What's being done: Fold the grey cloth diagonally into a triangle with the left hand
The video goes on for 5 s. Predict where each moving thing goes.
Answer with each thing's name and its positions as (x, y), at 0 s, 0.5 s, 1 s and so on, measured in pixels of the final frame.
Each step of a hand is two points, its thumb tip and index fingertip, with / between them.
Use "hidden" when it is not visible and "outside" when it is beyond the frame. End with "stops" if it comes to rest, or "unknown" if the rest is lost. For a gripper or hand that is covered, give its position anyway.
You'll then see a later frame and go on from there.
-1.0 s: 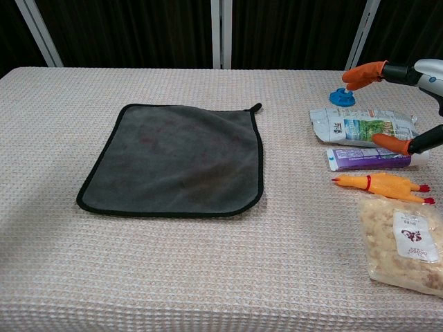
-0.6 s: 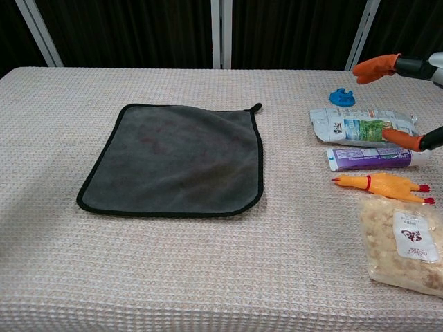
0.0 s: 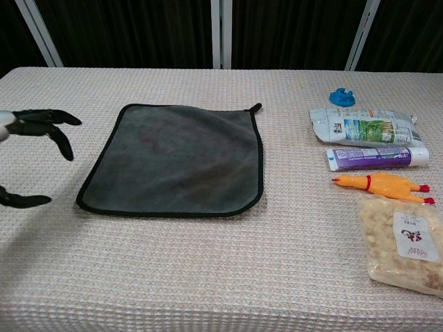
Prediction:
grey and green cloth: (178, 160) (178, 160) (178, 160) (160, 164) (118, 181) (145, 176) (159, 164) (164, 162) stops
left robot hand: (51, 200)/(71, 159) (95, 220)/(110, 187) (99, 204)/(107, 190) (70, 194)/(70, 185) (1, 196)/(3, 184) (109, 138)/(111, 131) (176, 124)/(179, 115) (202, 137)/(208, 126) (195, 135)/(217, 108) (162, 160)/(193, 136) (166, 211)/(199, 191)

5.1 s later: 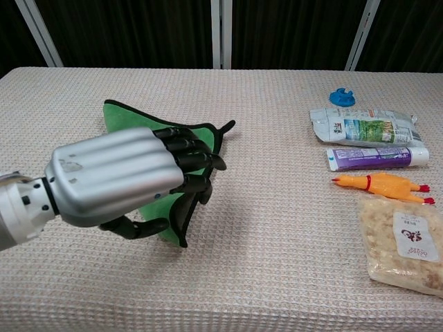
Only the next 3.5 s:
grey and green cloth: (165, 162) (166, 165) (167, 173) (165, 161) (157, 150) (156, 141) (155, 137) (154, 136)
left robot hand: (168, 223)/(203, 203) (166, 243)/(184, 227) (170, 249)/(179, 238) (157, 190)/(161, 175) (136, 124)/(138, 110) (124, 108)/(127, 94) (111, 116)/(105, 82) outside

